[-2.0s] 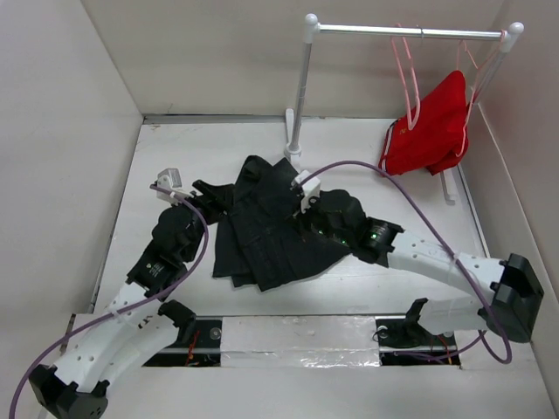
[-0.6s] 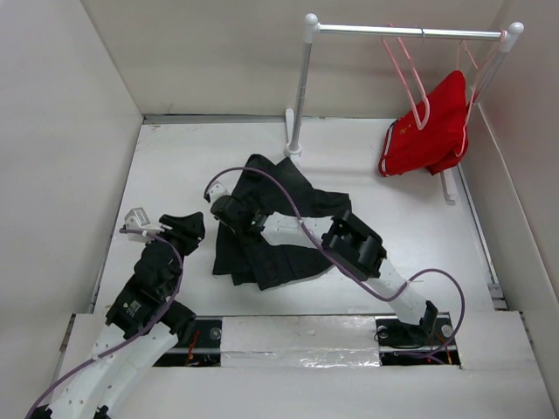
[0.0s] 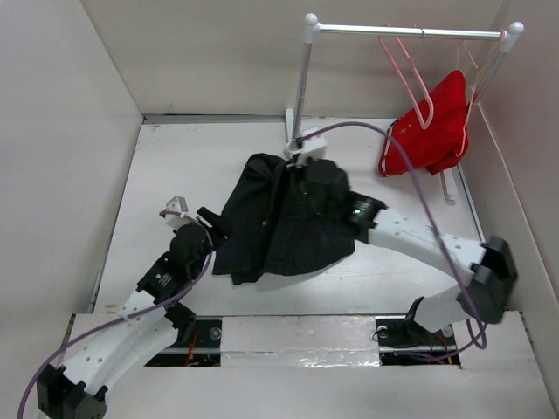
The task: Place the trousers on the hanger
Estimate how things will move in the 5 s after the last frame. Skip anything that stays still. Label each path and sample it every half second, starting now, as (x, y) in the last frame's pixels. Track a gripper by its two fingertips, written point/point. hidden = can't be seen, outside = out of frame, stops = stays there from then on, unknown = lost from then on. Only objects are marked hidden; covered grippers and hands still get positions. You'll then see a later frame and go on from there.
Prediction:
black trousers: (281, 222) (299, 211) (317, 212) (303, 212) (297, 210) (321, 211) (319, 211) (318, 211) (318, 212) (318, 217) (317, 222)
robot's left gripper: (215, 227)/(229, 218) (235, 248)/(252, 241) (263, 247)/(268, 247) (207, 209)/(208, 207) (155, 198)/(155, 196) (154, 186)/(159, 166) (238, 211)/(251, 203) (243, 243)/(266, 236) (240, 242)/(252, 235) (227, 232)/(228, 230) (208, 239)/(219, 231)
robot's right gripper: (291, 165)/(291, 165) (381, 188)/(381, 188) (404, 187)/(404, 187) (400, 184)/(400, 184) (420, 169)/(420, 169) (443, 169)/(445, 171) (413, 157)/(413, 157) (352, 231)/(368, 232) (348, 225)/(365, 226) (347, 217)/(364, 218) (352, 216)/(367, 216)

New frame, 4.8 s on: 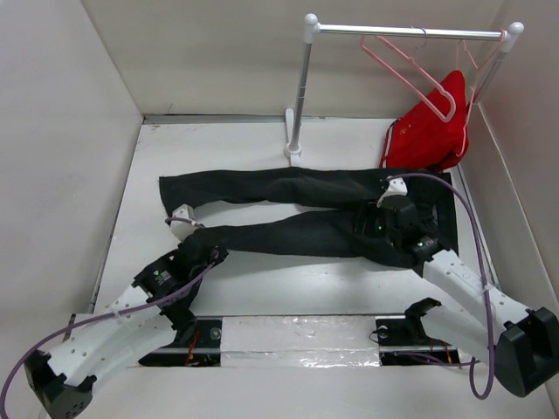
black trousers: (318, 221) (314, 224) (313, 225) (313, 225) (303, 227) (291, 224) (285, 223) (284, 224) (284, 226) (283, 228) (276, 231)
robot's left gripper: (221, 244)/(223, 243) (202, 232)/(218, 218) (177, 219)/(186, 196) (193, 219)/(199, 198) (171, 189)/(171, 187) (157, 207)/(162, 185) (272, 172)/(278, 169) (324, 244)/(344, 252) (338, 252)/(352, 262) (332, 260)/(333, 262) (319, 271)/(321, 273)
robot's right gripper: (351, 218)/(368, 219) (335, 220)/(335, 220) (311, 230)/(326, 224) (311, 229)/(329, 222) (349, 215)/(356, 215) (364, 214)/(385, 219) (400, 215)/(400, 215) (411, 208)/(421, 215) (412, 202)/(424, 211) (408, 191)/(418, 201) (405, 193)/(412, 200)

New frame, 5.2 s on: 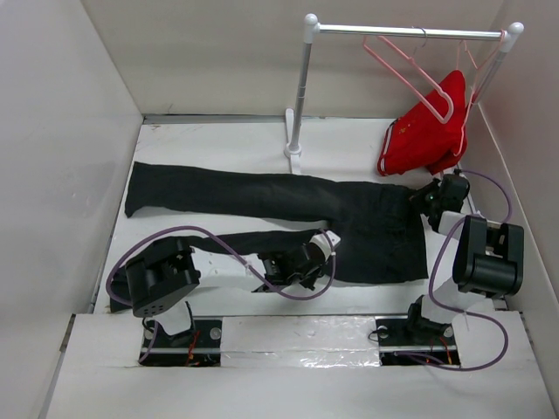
black trousers: (274, 231) (277, 231) (278, 230) (278, 230) (278, 230) (278, 230) (278, 229) (278, 229) (282, 224) (286, 219) (286, 219)
robot's left gripper: (317, 274)/(319, 275) (318, 279)/(324, 284) (288, 213)/(306, 216) (172, 205)/(180, 190) (156, 204)/(161, 190) (154, 191)/(164, 172) (188, 155)/(190, 152) (198, 166)/(201, 164) (205, 177)/(209, 174) (180, 195)/(187, 185) (151, 219)/(152, 215)
robot's right gripper: (408, 194)/(408, 194) (427, 180)/(431, 185) (406, 185)/(406, 185) (337, 216)/(337, 216) (331, 217)/(331, 217) (315, 216)/(323, 213) (239, 223)/(244, 219) (193, 241)/(201, 232) (203, 219)/(203, 219) (206, 206)/(218, 200) (257, 203)/(257, 203)

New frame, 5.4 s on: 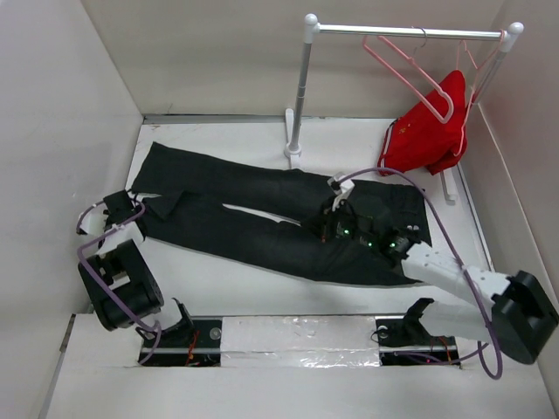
black trousers: (286, 219) (290, 219) (293, 219) (295, 222) (291, 220) (285, 215) (283, 214) (283, 214) (283, 214) (296, 223) (302, 222)
robot's left gripper: (129, 243)/(132, 227) (133, 229)/(134, 226) (139, 180)/(140, 178) (154, 178)/(156, 177) (165, 183)/(167, 182) (160, 184)/(162, 183) (168, 188)/(171, 187) (169, 195)/(171, 194) (170, 195)/(172, 195) (154, 194)/(157, 193) (146, 188)/(148, 186)
robot's right gripper: (299, 224)/(299, 224) (322, 226)/(326, 224) (374, 225)/(385, 229) (417, 214)/(428, 230) (407, 212)/(410, 215) (378, 180)/(382, 184) (415, 206)/(422, 216) (419, 242)/(426, 255) (416, 240)/(416, 240) (434, 225)/(434, 225) (451, 216)/(451, 216)

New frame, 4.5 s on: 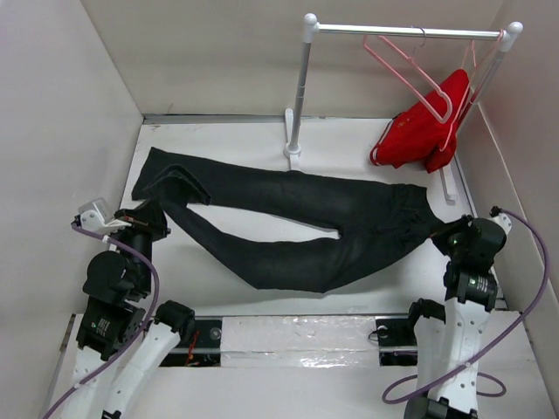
black trousers: (296, 223) (302, 222) (297, 198) (299, 194) (299, 190) stops
robot's left gripper: (157, 194)/(159, 193) (147, 188)/(149, 187) (133, 190)/(134, 188) (134, 177)/(135, 175) (140, 161)/(141, 159) (147, 148)/(148, 147) (150, 148)/(152, 147) (151, 152)/(168, 139) (153, 175)/(165, 161) (169, 209)/(181, 192) (175, 198)/(182, 186)
robot's right gripper: (433, 224)/(433, 224) (451, 218)/(451, 218) (457, 197)/(457, 197) (448, 175)/(448, 175) (435, 167)/(435, 167) (425, 158)/(433, 170) (423, 171)/(432, 184) (430, 181)/(440, 199) (421, 206)/(421, 206) (407, 216)/(414, 228) (410, 196)/(414, 207)

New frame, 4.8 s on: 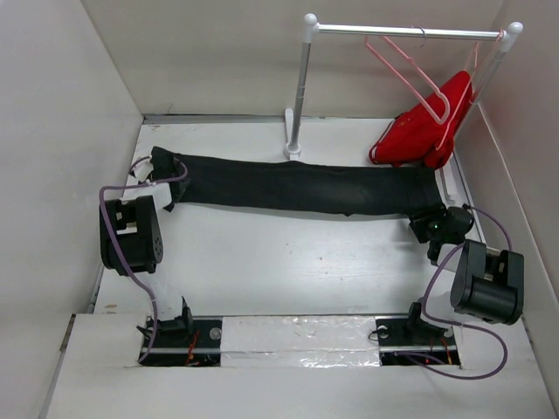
black trousers: (295, 185) (301, 191) (307, 198) (300, 220) (291, 219) (272, 217) (249, 221) (280, 202) (290, 209) (270, 225) (249, 239)
robot's left gripper: (172, 203)/(182, 187) (180, 193)/(181, 191) (166, 199)/(167, 198) (157, 211)/(164, 197) (263, 203)/(265, 202) (274, 227)/(276, 227) (264, 247)/(266, 246) (312, 247)/(313, 247) (311, 227)/(317, 227) (202, 195)/(206, 192) (167, 209)/(172, 204)
robot's right gripper: (406, 210)/(410, 220) (410, 203)/(410, 204) (418, 209)/(418, 209) (439, 223)/(449, 244) (436, 226)/(439, 240) (397, 194)/(399, 195) (344, 194)/(346, 194) (364, 133)/(367, 133) (344, 132)/(347, 132) (254, 163)/(256, 162) (196, 254)/(210, 240)

